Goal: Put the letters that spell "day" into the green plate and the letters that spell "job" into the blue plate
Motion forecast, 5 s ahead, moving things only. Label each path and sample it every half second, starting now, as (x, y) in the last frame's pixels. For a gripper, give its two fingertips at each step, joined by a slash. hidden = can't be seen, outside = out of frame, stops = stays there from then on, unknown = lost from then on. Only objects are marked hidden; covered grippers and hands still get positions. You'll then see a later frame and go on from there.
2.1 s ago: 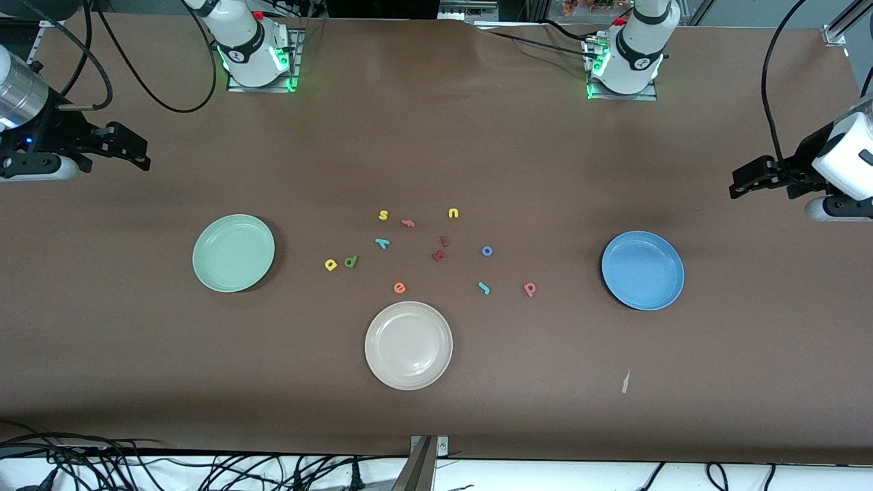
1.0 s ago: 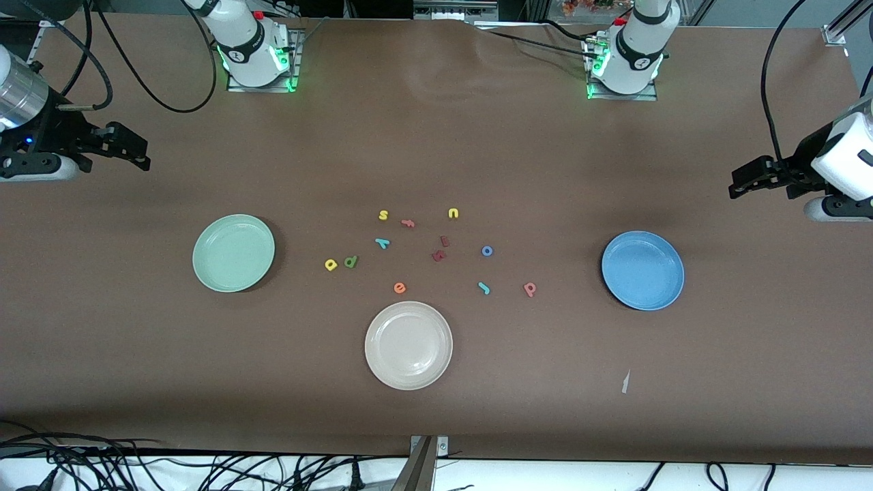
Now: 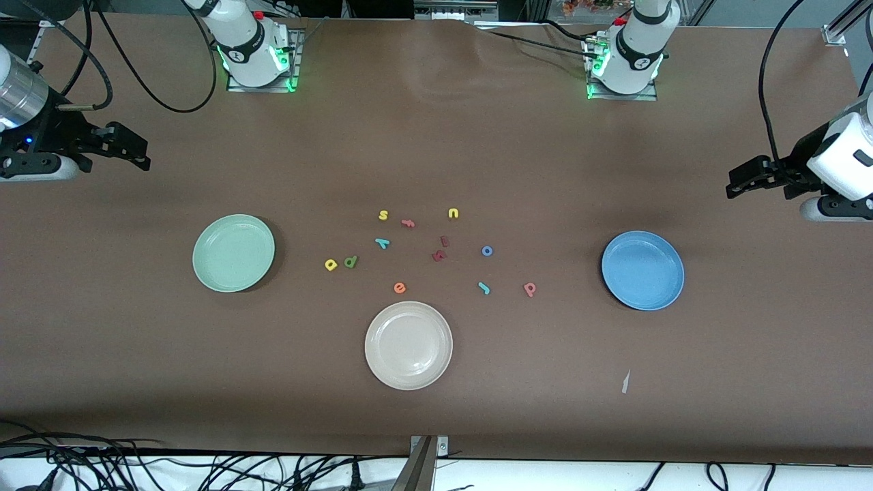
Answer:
robot's left gripper: (730, 192)/(784, 193) (728, 193)/(782, 194) (727, 193)/(780, 194) (727, 193)/(780, 194) (723, 198)/(774, 199) (664, 239)/(709, 242) (542, 287)/(581, 284) (522, 298)/(557, 291) (516, 292)/(543, 285) (519, 289)/(535, 285) (523, 289)/(534, 286)
robot's right gripper: (94, 168)/(147, 166) (94, 168)/(147, 166) (94, 168)/(147, 166) (94, 168)/(147, 166) (111, 179)/(163, 175) (221, 220)/(265, 217) (289, 247)/(326, 258) (315, 254)/(347, 265) (324, 254)/(348, 266) (324, 251)/(344, 262) (327, 254)/(340, 261)

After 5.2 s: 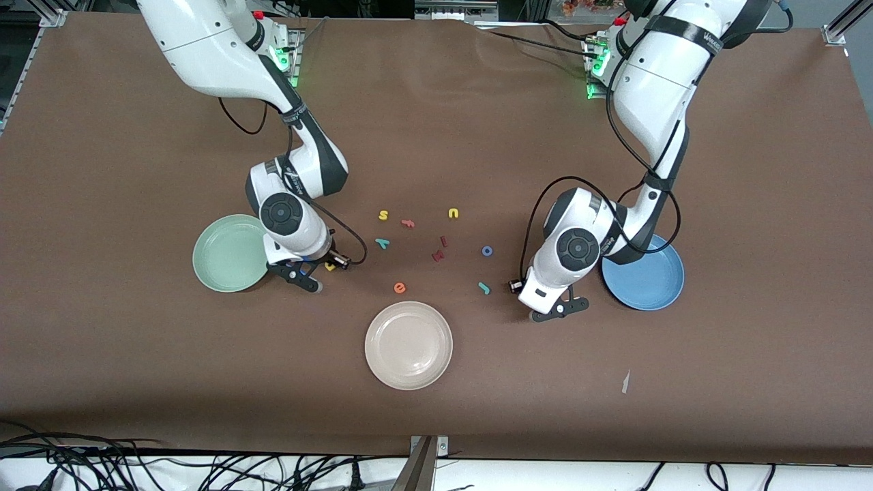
robot's left gripper: (523, 289)/(534, 286) (555, 282)/(566, 280) (618, 266)/(630, 266) (628, 255)/(646, 257) (593, 253)/(630, 254) (510, 242)/(546, 237) (472, 250)/(505, 245) (471, 250)/(499, 246) (478, 251)/(496, 249) stops

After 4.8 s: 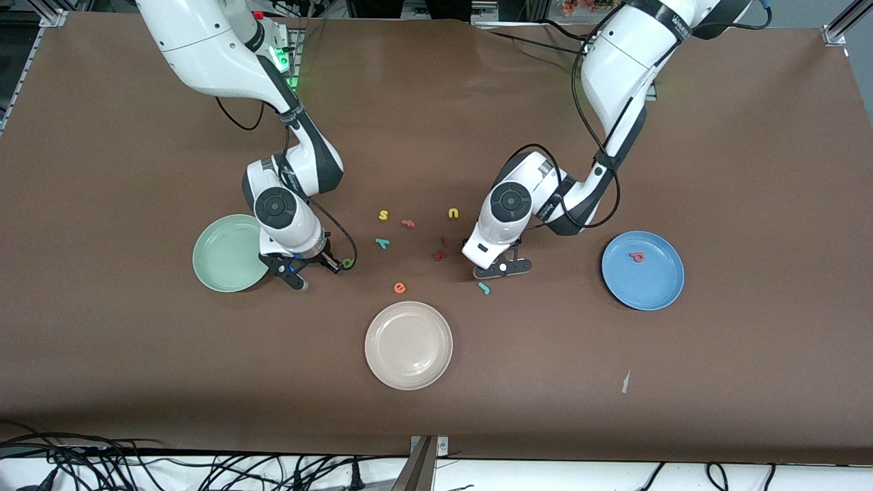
robot's left gripper: (481, 252)/(493, 250) (482, 252)/(493, 250) (515, 258)/(526, 257) (577, 264)/(589, 265) (623, 263)/(635, 266) (617, 261)/(641, 268) (559, 265)/(597, 268) (496, 267)/(532, 261) (479, 282)/(511, 266) (479, 296)/(505, 274) (477, 291)/(495, 274)
robot's right gripper: (323, 259)/(331, 266) (301, 246)/(311, 252) (220, 210)/(232, 214) (223, 222)/(234, 225) (218, 225)/(243, 231) (241, 229)/(274, 240) (281, 225)/(312, 239) (324, 245)/(346, 264) (331, 251)/(353, 268) (337, 248)/(360, 264) (340, 253)/(357, 265)

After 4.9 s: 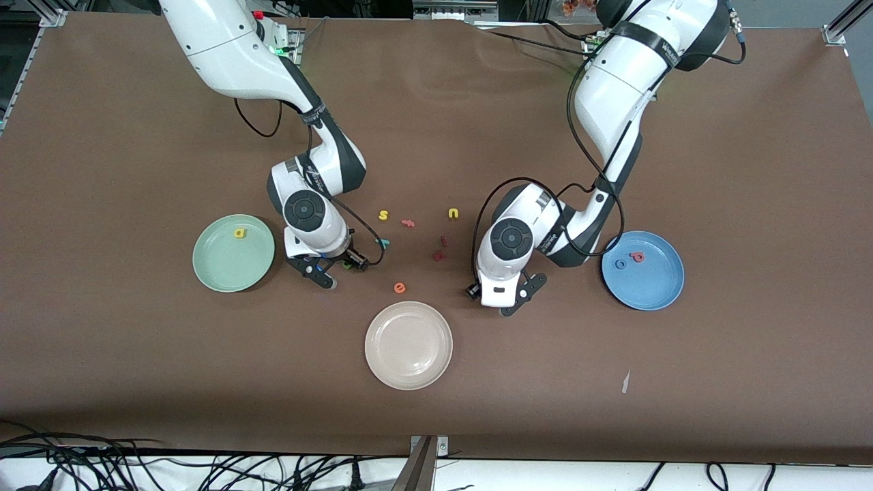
green letter a: (348, 263) (345, 263) hidden hidden hidden hidden (244, 243) stops
robot's left gripper: (477, 292)/(497, 273) (484, 288)/(491, 281) (487, 289)/(491, 286) (534, 282)/(539, 279) (601, 250)/(606, 249) (620, 250)/(626, 249) (632, 254)/(643, 253) (632, 255)/(668, 252) (647, 248)/(688, 243) (681, 233)/(726, 228) (722, 202)/(772, 194)
robot's right gripper: (336, 250)/(358, 265) (342, 259)/(350, 264) (328, 254)/(337, 259) (280, 244)/(290, 249) (231, 245)/(241, 250) (257, 223)/(283, 236) (339, 218)/(368, 239) (365, 229)/(392, 247) (366, 233)/(390, 249) (367, 234)/(388, 248) (372, 237)/(385, 246)

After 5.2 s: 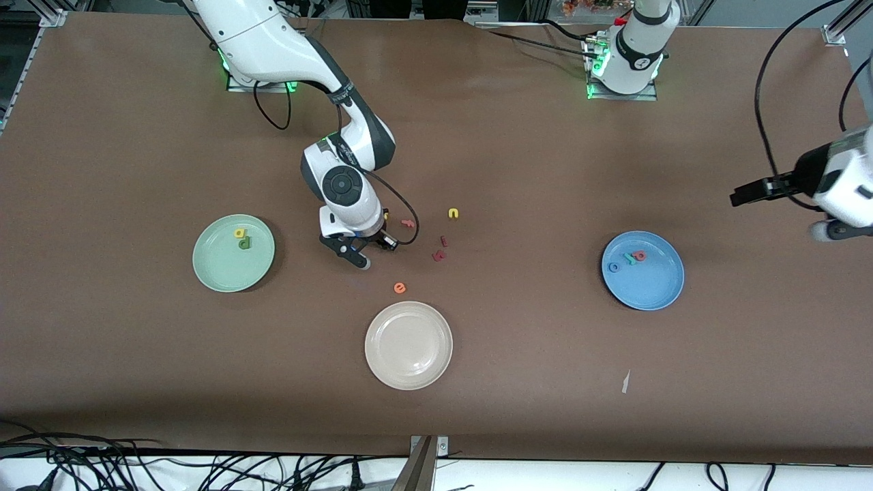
robot's left gripper: (733, 200)/(780, 190) (748, 188)/(798, 181) (758, 173)/(811, 176) (742, 178)/(797, 185) (733, 179)/(789, 188) (734, 183)/(790, 191) (734, 186)/(789, 191) (737, 199)/(794, 203) (738, 199)/(797, 204) (745, 200)/(804, 204) (739, 200)/(797, 205)
robot's right gripper: (374, 238)/(384, 245) (343, 238)/(355, 245) (282, 236)/(295, 241) (250, 243)/(264, 247) (233, 236)/(267, 245) (224, 228)/(262, 236) (203, 212)/(247, 218) (140, 212)/(187, 219) (110, 218)/(158, 216) (119, 210)/(166, 204) (115, 197)/(161, 192)

